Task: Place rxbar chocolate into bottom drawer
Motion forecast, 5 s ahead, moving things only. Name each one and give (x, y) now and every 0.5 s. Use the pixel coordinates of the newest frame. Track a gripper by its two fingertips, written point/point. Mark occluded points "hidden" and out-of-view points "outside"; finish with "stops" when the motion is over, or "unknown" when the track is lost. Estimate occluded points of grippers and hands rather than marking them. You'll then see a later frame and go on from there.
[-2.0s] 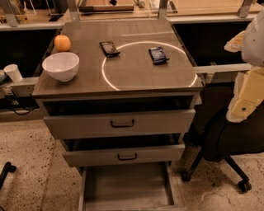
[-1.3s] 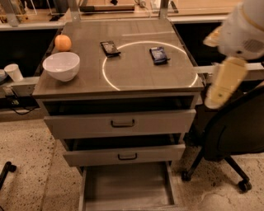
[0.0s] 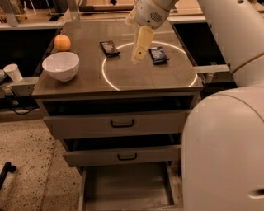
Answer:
robot gripper with yellow fingers: (136, 62)/(125, 23) (129, 63)/(121, 24) (116, 63)/(111, 26) (113, 57)/(116, 19) (109, 50)/(121, 12) (108, 50)/(123, 13) (108, 50)/(125, 15) (107, 50)/(128, 17) (107, 50)/(131, 20) (106, 51)/(132, 23) (105, 53)/(128, 28)

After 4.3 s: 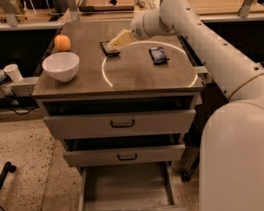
black rxbar chocolate bar: (110, 49) (110, 49) (110, 49) (110, 49) (110, 49) (110, 49) (107, 49) (101, 50) (95, 42) (101, 42) (102, 45)
robot gripper with yellow fingers: (106, 50)/(133, 21) (105, 52)/(129, 26) (104, 55)/(126, 31) (102, 57)/(122, 36) (99, 59)/(119, 38) (99, 58)/(114, 40) (99, 57)/(109, 42) (98, 54)/(104, 44) (94, 45)/(99, 36) (100, 45)/(105, 35) (102, 48)/(107, 36)

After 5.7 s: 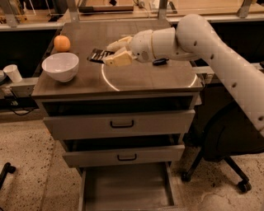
black rxbar chocolate bar: (103, 57) (112, 79) (116, 93) (118, 101) (121, 127) (122, 151) (122, 157) (126, 167) (128, 180) (130, 188) (131, 187)
robot gripper with yellow fingers: (104, 61)/(107, 49) (113, 85)/(115, 70) (118, 98)/(119, 84) (119, 108)/(121, 93) (122, 134)/(125, 121) (123, 158)/(125, 145) (123, 164)/(125, 151) (125, 174)/(128, 161) (128, 187)/(129, 174) (130, 194)/(131, 182) (131, 193)/(132, 181)

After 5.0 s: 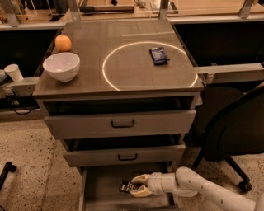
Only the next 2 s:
black rxbar chocolate bar: (131, 187) (132, 186) (132, 183) (132, 180) (132, 179)
robot gripper with yellow fingers: (131, 193)/(132, 181) (132, 191)/(133, 180) (132, 188)/(134, 178) (131, 185)/(134, 175) (130, 184)/(133, 174)

